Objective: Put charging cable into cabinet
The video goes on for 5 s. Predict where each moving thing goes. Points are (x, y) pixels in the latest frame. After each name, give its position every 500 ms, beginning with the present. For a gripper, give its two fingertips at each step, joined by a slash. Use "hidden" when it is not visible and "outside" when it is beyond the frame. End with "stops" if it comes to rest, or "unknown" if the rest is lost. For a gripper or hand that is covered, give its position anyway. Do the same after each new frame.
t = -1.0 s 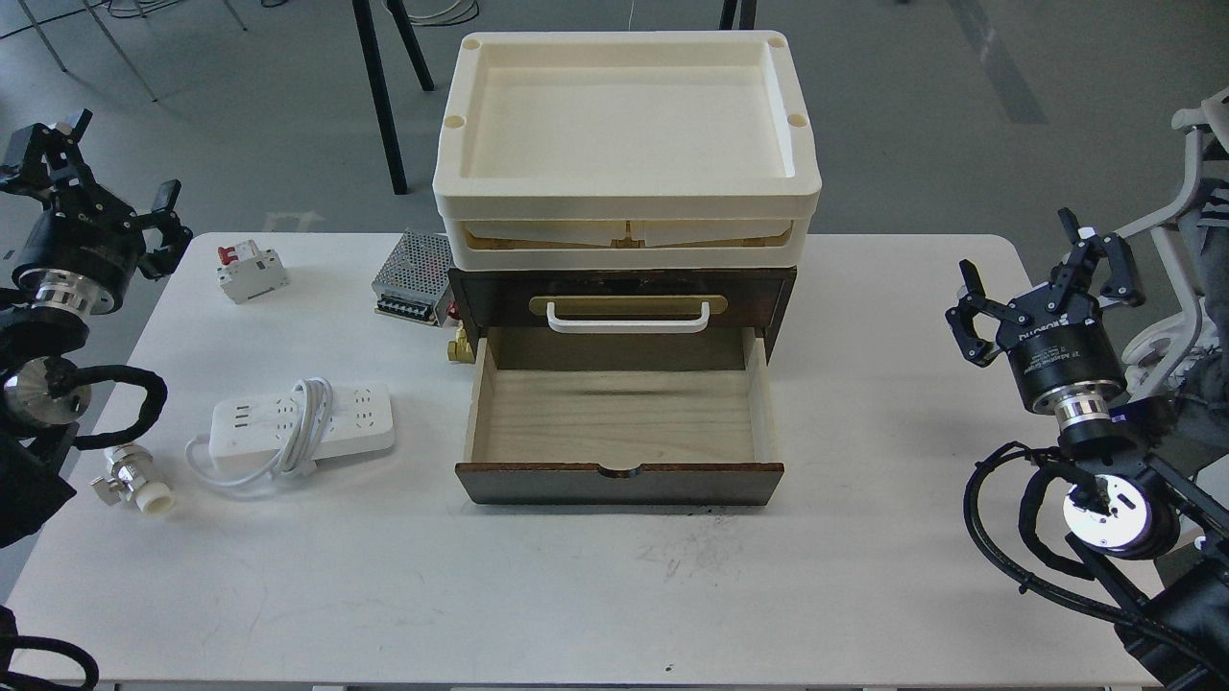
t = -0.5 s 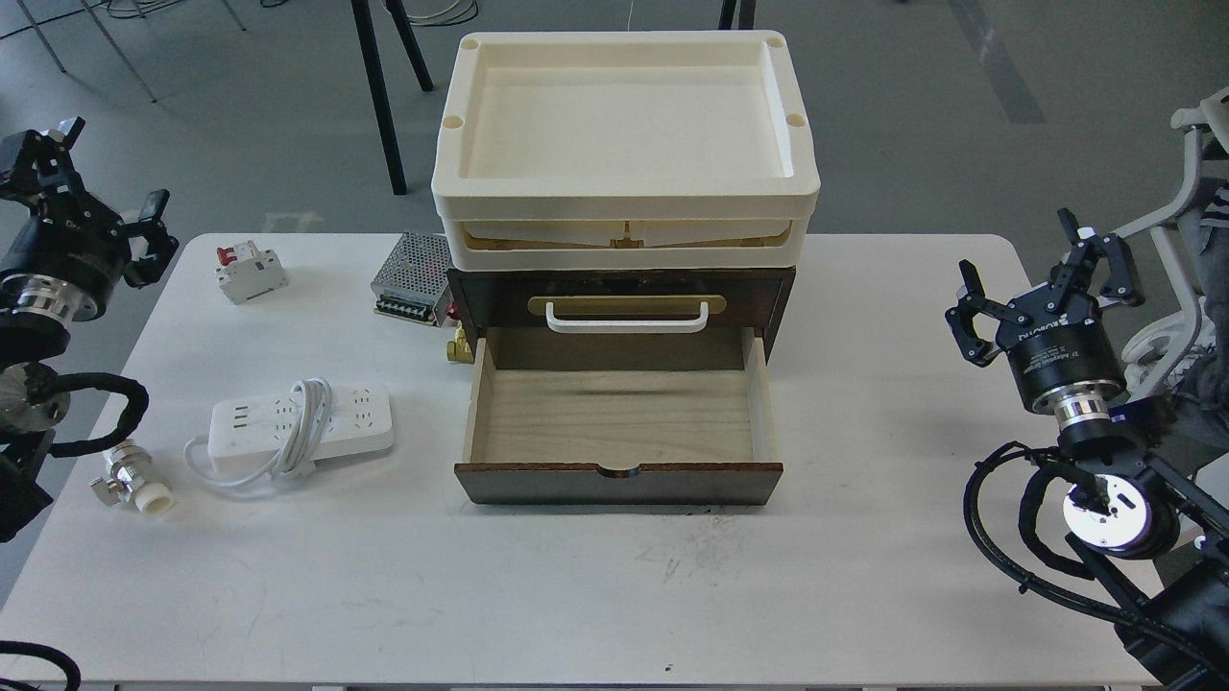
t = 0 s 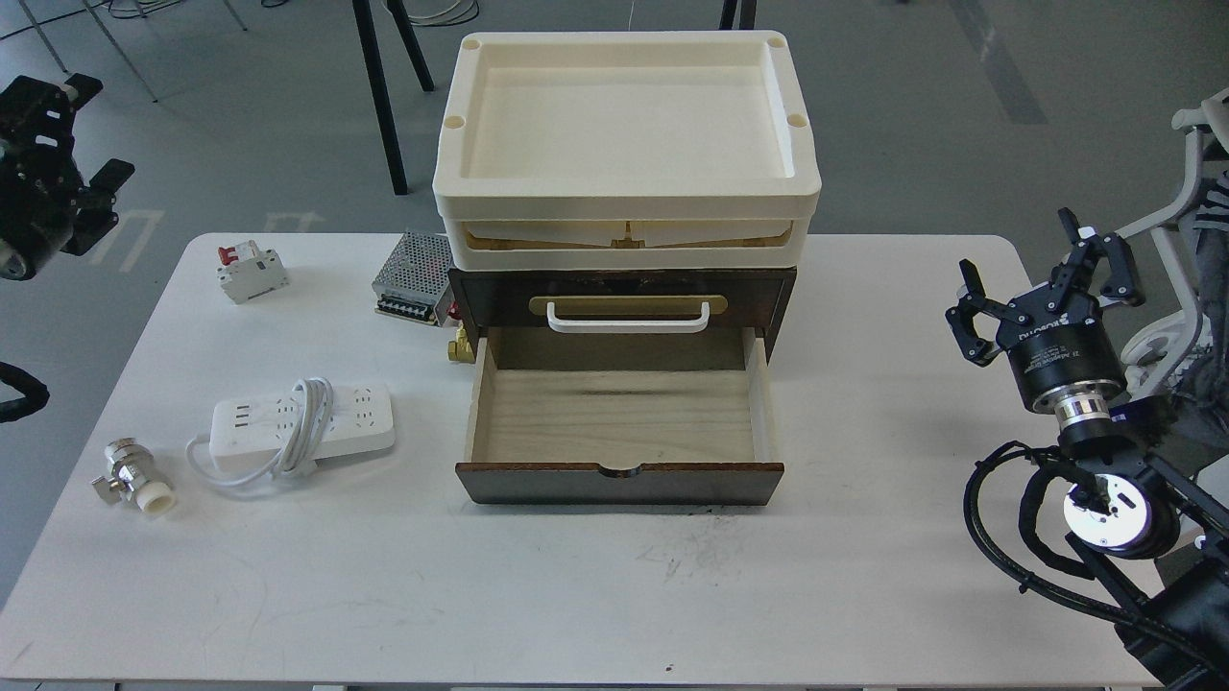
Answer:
white power strip with coiled cable: (298, 428) (298, 428) (298, 428) (298, 428) (305, 429) (307, 429) (268, 374) (228, 319) (173, 233) (154, 92) (321, 133)
robot's left gripper: (103, 109)/(133, 185) (244, 132)/(204, 171) (332, 312)/(274, 306) (323, 416)/(265, 406) (337, 436)/(311, 428) (332, 430)/(328, 429) (248, 346)/(244, 347) (206, 312)/(204, 316) (152, 216)/(152, 222) (130, 64)/(132, 72) (310, 103)/(308, 106)

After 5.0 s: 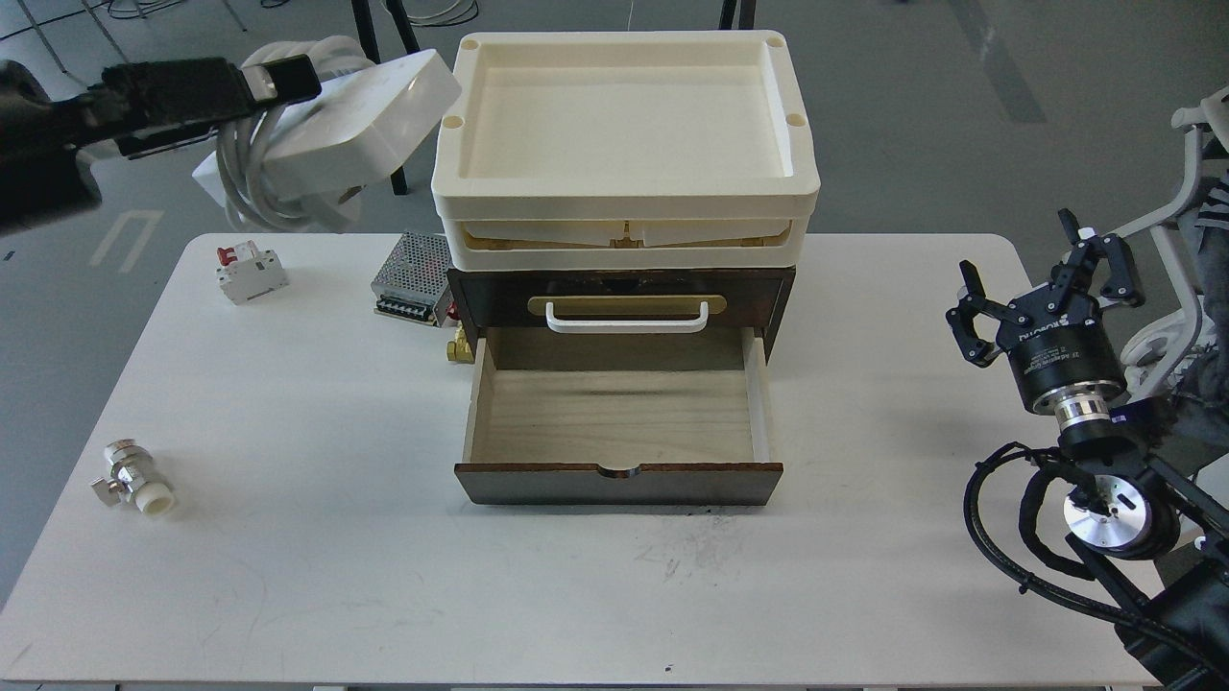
white power strip with coiled cable: (326, 134) (435, 239) (547, 348) (599, 401) (613, 398) (611, 394) (613, 392) (630, 382) stops
robot's left gripper: (315, 108)/(313, 110) (491, 278)/(487, 277) (559, 346)/(554, 344) (621, 389)/(616, 387) (621, 380)/(615, 379) (612, 380)/(603, 380) (626, 384)/(589, 383) (623, 379)/(583, 380) (457, 289)/(437, 325) (245, 207)/(273, 273) (165, 221)/(221, 281)

